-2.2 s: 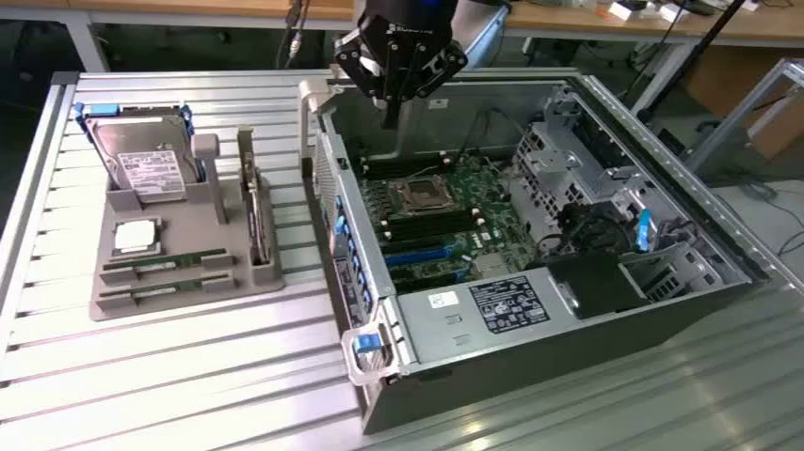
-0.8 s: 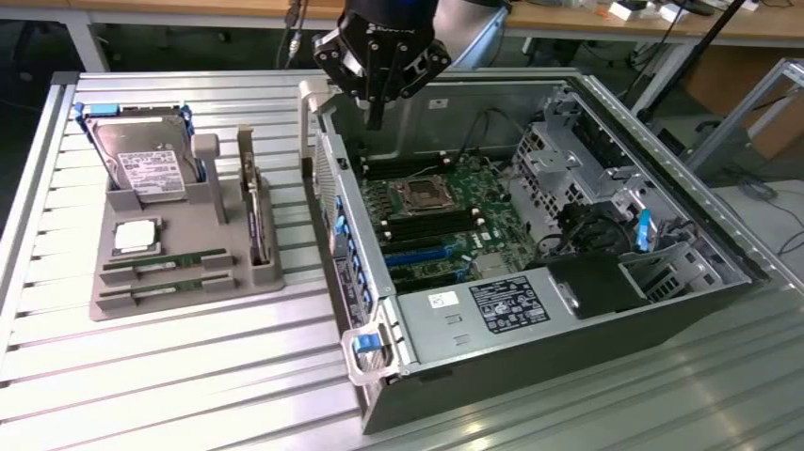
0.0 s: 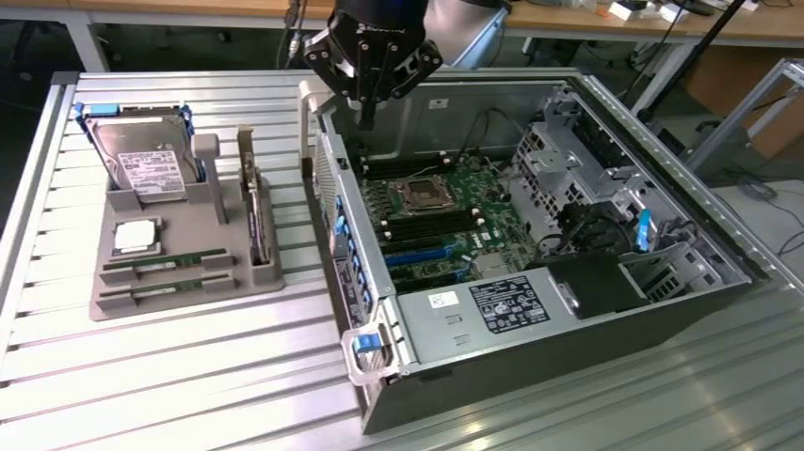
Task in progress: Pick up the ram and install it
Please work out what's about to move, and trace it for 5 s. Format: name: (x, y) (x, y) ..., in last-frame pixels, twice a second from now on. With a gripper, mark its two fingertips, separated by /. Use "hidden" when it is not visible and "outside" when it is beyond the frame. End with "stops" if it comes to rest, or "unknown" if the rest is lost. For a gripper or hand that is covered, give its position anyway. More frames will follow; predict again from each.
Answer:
gripper: (366, 125)/(366, 125) (361, 125)/(361, 125) (357, 125)/(357, 125) (354, 126)/(353, 126) (348, 126)/(348, 126) (344, 126)/(344, 126) (339, 126)/(339, 126) (335, 127)/(335, 127) (329, 127)/(329, 127) (325, 127)/(325, 127) (321, 127)/(321, 128)

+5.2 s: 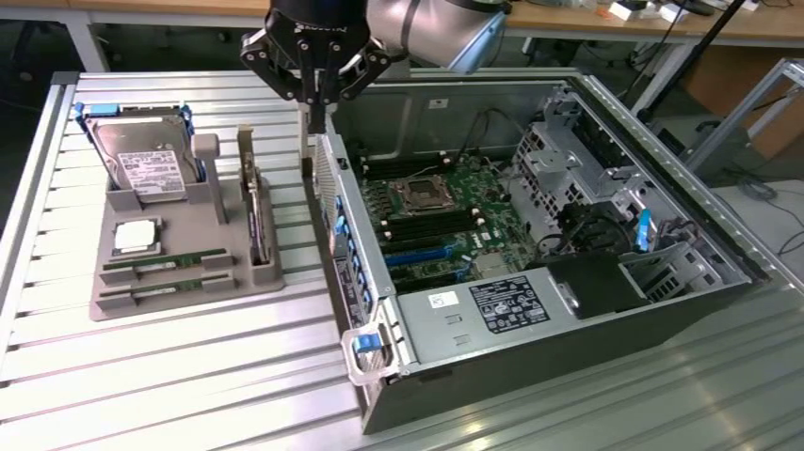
gripper: (319, 128)/(318, 128) (314, 128)/(314, 128) (313, 128)/(313, 128) (309, 128)/(309, 128) (307, 128)/(307, 128) (304, 129)/(304, 129) (298, 129)/(298, 129) (288, 130)/(288, 130) (281, 130)/(281, 130) (274, 130)/(274, 130) (267, 131)/(267, 131)

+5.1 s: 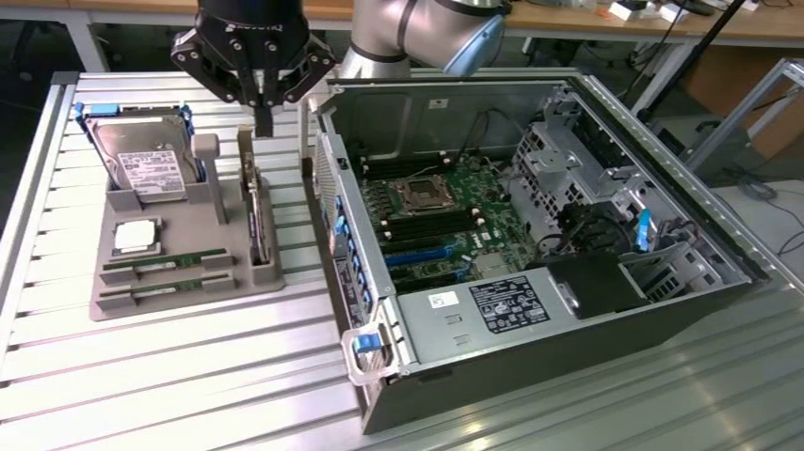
gripper: (266, 131)/(265, 131) (259, 131)/(259, 131) (254, 132)/(254, 132) (249, 132)/(249, 132) (245, 132)/(245, 132) (240, 133)/(239, 133) (235, 133)/(235, 133) (231, 133)/(231, 133) (227, 133)/(227, 133) (224, 134)/(224, 134) (219, 134)/(219, 134)

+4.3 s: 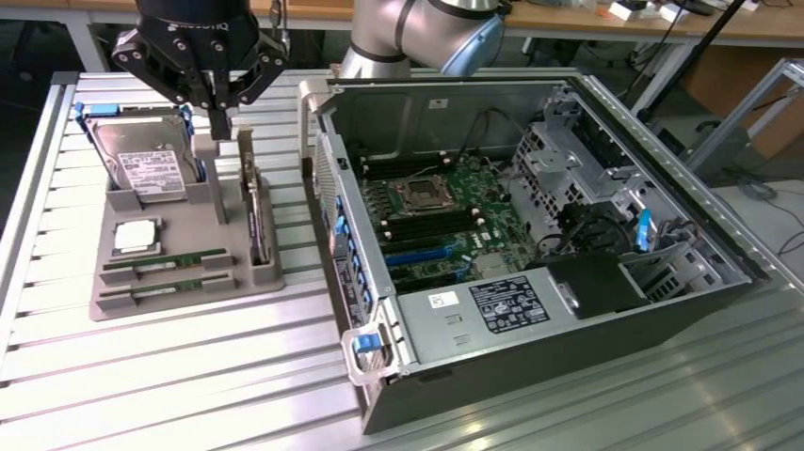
gripper: (226, 134)/(226, 134) (221, 134)/(221, 134) (214, 134)/(213, 134) (205, 135)/(204, 135) (192, 136)/(192, 136) (183, 136)/(183, 136) (168, 137)/(168, 137) (156, 138)/(156, 138) (155, 140)/(155, 140) (155, 151)/(154, 151) (155, 152)/(154, 152)

